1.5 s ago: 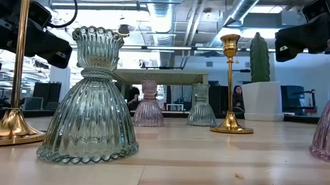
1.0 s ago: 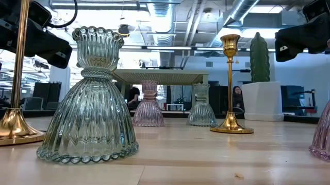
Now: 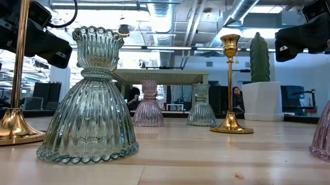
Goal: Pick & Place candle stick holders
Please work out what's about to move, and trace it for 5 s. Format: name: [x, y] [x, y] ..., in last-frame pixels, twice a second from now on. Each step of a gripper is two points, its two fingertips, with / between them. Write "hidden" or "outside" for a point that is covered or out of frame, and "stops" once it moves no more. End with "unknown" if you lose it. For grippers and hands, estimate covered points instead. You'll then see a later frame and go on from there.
robot's left gripper: [68, 51]/[68, 50] [68, 50]/[68, 50] [68, 48]/[68, 48] [77, 60]/[77, 60] [89, 78]/[89, 78] [98, 94]/[98, 94] [101, 94]/[100, 94] [108, 97]/[108, 97] [116, 103]/[117, 103] stops

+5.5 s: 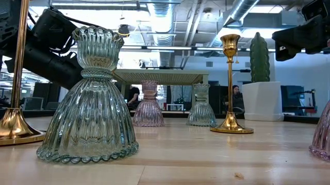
gold metal candlestick holder: hidden hidden [111, 50] [125, 26] [127, 36] [133, 51] [152, 53] [154, 56] [155, 57] stops
robot's left gripper: [117, 104]/[117, 104] [117, 89]/[117, 89] [118, 69]/[118, 69] [129, 34]/[130, 34] [129, 44]/[129, 44] [135, 60]/[136, 59] [155, 60]/[155, 60] [158, 64]/[158, 64] [157, 65]/[157, 65] [158, 69]/[159, 68] [157, 69]/[160, 67]

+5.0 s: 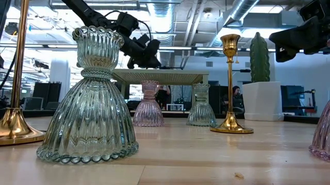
robot's left gripper: [157, 69]/[160, 67] [154, 64]/[159, 62] [145, 54]/[147, 49] [124, 36]/[123, 34] [100, 40]/[99, 40] [106, 58]/[106, 58] [115, 84]/[115, 84] [118, 93]/[117, 92] [121, 92]/[119, 89] [138, 99]/[135, 96] [143, 101]/[142, 98]

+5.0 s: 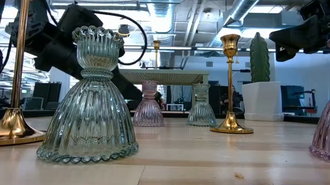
pink ribbed glass candle holder: [148, 104] [148, 104] [150, 104] [150, 104] [153, 104] [154, 103] [151, 102] [141, 91] [130, 64] [125, 35] [121, 42]
robot's left gripper: [143, 101]/[142, 98] [145, 96]/[146, 94] [147, 96]/[147, 92] [154, 97]/[154, 93] [167, 109]/[171, 106] [167, 107]/[171, 104] [168, 105]/[171, 102] [157, 93]/[158, 91] [145, 60]/[147, 56] [138, 32]/[140, 28] [133, 41]/[136, 39]

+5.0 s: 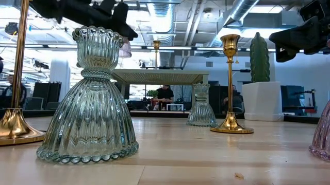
pink ribbed glass candle holder: [121, 42] [129, 58] [132, 63] [133, 64] stops
robot's left gripper: [133, 41]/[136, 39] [137, 56]/[141, 54] [138, 63]/[142, 62] [137, 60]/[144, 58] [137, 51]/[143, 48] [136, 44]/[139, 42] [132, 56]/[132, 56] [129, 68]/[129, 68] [130, 72]/[130, 72] [133, 71]/[133, 71] [136, 76]/[136, 76]

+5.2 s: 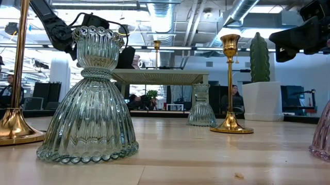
robot's left gripper: [136, 76]/[136, 76] [139, 46]/[139, 46] [127, 35]/[127, 35] [107, 24]/[107, 24] [91, 48]/[91, 48] [78, 42]/[78, 41] stops
robot's right gripper: [270, 38]/[269, 38] [270, 38]/[269, 38] [270, 38]/[269, 38] [267, 52]/[267, 52] [258, 64]/[258, 64] [252, 78]/[252, 78] [234, 96]/[234, 96] [210, 101]/[208, 100] [202, 93]/[200, 94] [190, 107]/[189, 107] [188, 99]/[187, 99]

